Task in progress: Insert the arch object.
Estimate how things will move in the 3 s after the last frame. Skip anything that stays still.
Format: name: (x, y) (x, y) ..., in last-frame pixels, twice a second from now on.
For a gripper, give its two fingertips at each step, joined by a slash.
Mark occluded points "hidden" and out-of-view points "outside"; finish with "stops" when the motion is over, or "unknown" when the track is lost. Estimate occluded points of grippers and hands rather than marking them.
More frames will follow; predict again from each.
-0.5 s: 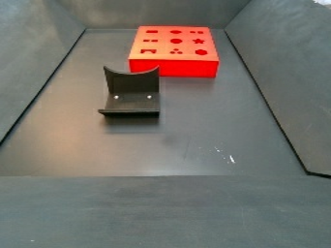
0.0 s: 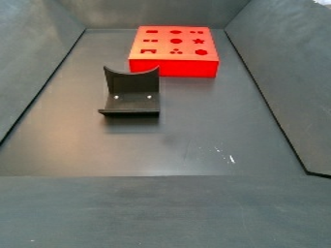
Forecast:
blue arch peg: hidden hidden (151, 23) (148, 26) (148, 29) (149, 32) (148, 41)
robot gripper: outside outside (140, 17)/(160, 17) (138, 21)/(157, 21) (139, 23)/(158, 23) (139, 27)/(158, 27) (138, 36)/(156, 36)

